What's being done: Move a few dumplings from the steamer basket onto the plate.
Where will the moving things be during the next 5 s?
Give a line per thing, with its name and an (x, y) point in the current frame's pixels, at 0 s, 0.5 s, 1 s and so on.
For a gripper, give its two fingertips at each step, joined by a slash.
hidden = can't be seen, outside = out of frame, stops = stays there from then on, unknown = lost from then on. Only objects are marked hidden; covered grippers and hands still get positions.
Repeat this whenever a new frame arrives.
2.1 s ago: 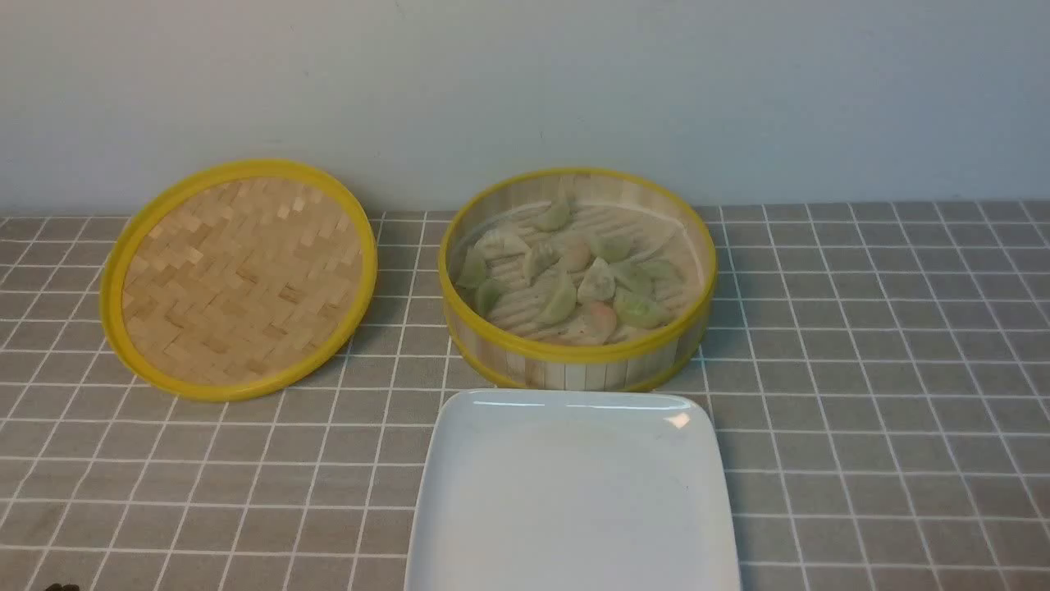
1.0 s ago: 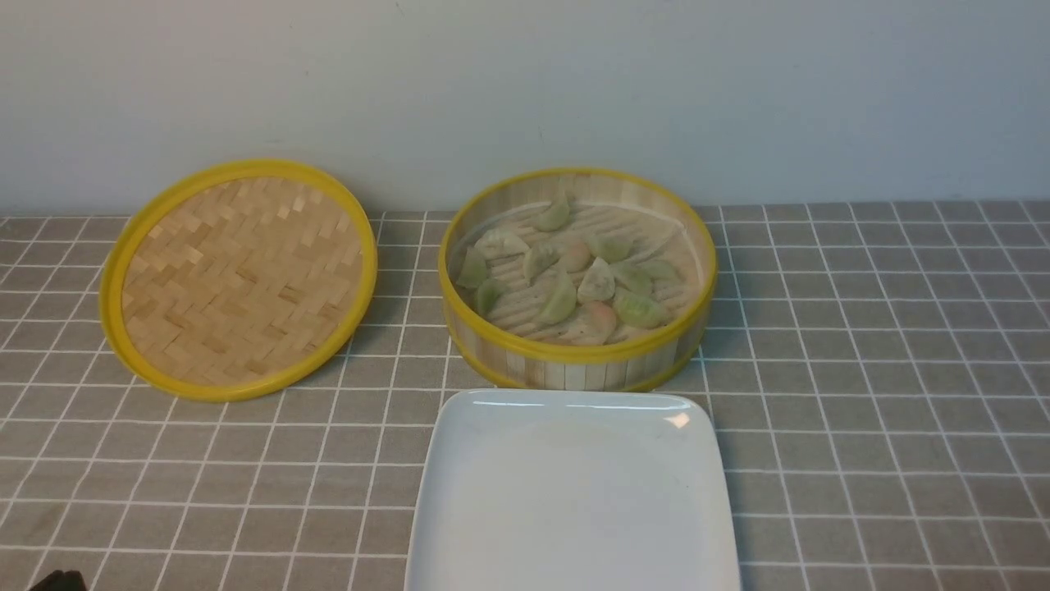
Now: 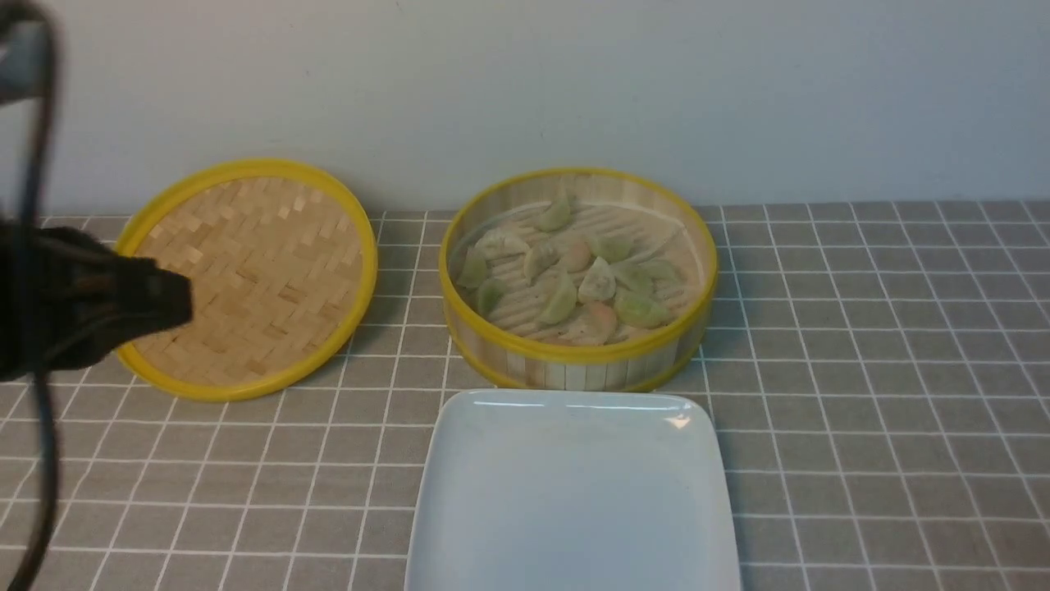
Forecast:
green dumpling: (487, 297) (487, 297) (487, 297) (487, 297) (486, 280) (486, 266) hidden (513, 489) stops
robot's left gripper: (185, 305)/(185, 305) (381, 276)/(381, 276) (474, 254)/(476, 255) (474, 284)/(505, 301) (488, 299)/(504, 308) (493, 215)/(508, 221) (532, 423)/(547, 432) (515, 454)/(564, 485) (441, 253)/(442, 253) (299, 333)/(299, 334) (254, 328)/(254, 328)
robot's right gripper: outside outside outside outside outside outside outside outside (839, 249)/(840, 249) (689, 221)/(703, 215) (658, 260)/(685, 245)

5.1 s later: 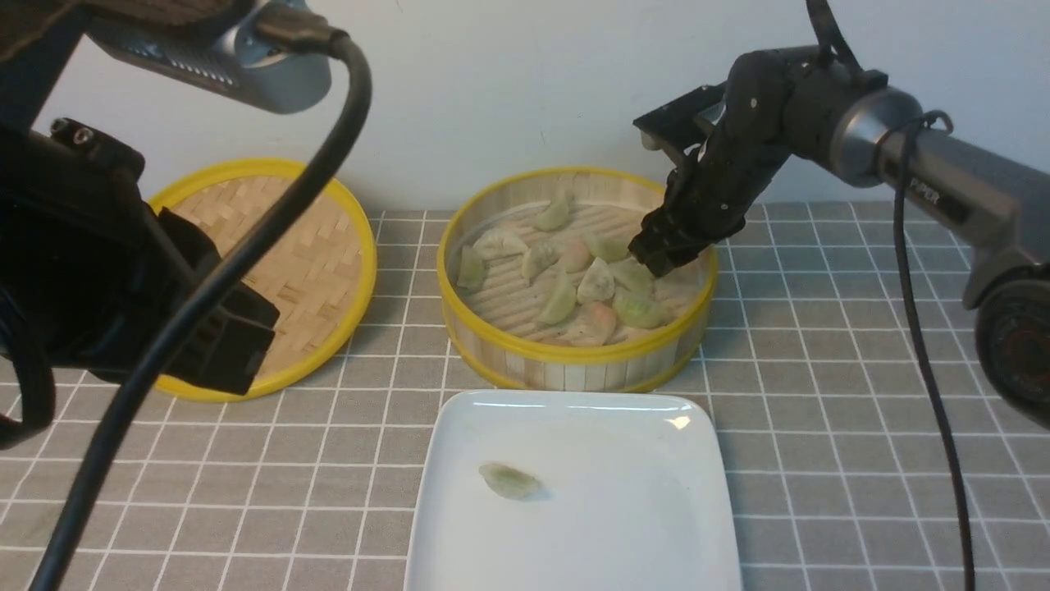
green dumpling: (656, 271) hidden (674, 166) (621, 379) (595, 487) stops
robot's left gripper: (254, 328)/(254, 328) (252, 327)/(253, 327) (246, 323)/(247, 323) (246, 323)/(247, 323) (247, 323)/(247, 324) (246, 323)/(246, 323) (266, 285)/(266, 285) (251, 284)/(252, 285) (37, 388)/(38, 388) outside (11, 503)/(12, 503)
robot's right gripper: (657, 265)/(683, 250) (657, 282)/(669, 274) (673, 168)/(689, 161) (605, 455)/(622, 446) (575, 449)/(623, 422) (732, 193)/(732, 192) outside outside stops

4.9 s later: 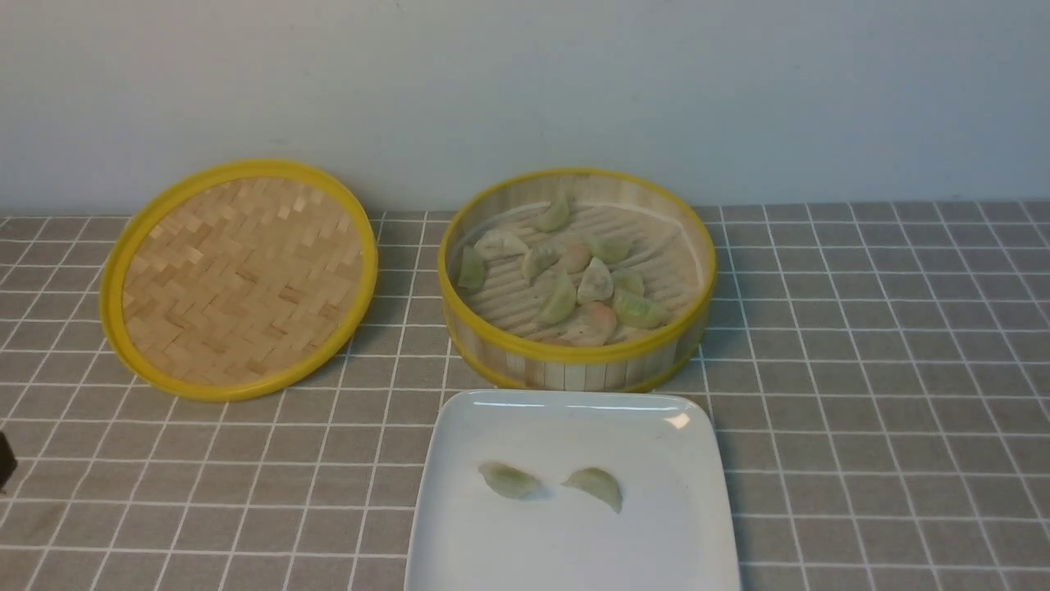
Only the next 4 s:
robot's left gripper: (4, 452)/(5, 452) outside stops

